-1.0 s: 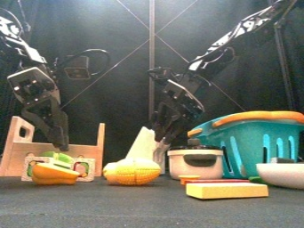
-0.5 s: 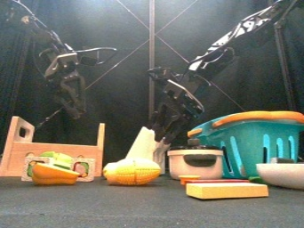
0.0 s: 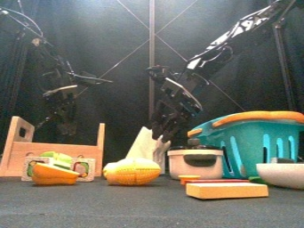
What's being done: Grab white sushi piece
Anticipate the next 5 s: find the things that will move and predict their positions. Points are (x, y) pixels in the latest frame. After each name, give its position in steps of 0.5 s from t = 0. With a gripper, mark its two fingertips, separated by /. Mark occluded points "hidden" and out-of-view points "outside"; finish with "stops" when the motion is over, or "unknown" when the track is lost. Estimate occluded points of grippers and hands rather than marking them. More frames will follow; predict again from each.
left gripper: (64, 135)/(73, 134) (61, 143)/(69, 142) (59, 149)/(67, 149) (59, 152)/(68, 151) (59, 154)/(69, 153) (58, 155)/(67, 154) (52, 156)/(61, 155) (52, 157)/(60, 156) (56, 158)/(63, 157) (61, 154)/(67, 153) (62, 148)/(68, 147)
right gripper: (154, 139)/(163, 142) (152, 145)/(161, 147) (150, 149)/(159, 152) (149, 151)/(158, 153) (147, 152)/(157, 154) (147, 153)/(157, 154) (147, 154)/(157, 155) (147, 156)/(157, 157) stops

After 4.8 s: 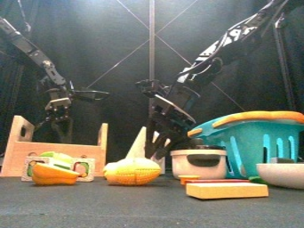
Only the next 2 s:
left gripper: (64, 147)/(69, 146) (60, 148)/(66, 147) (57, 153)/(64, 152) (56, 159)/(62, 158) (55, 160)/(62, 159)

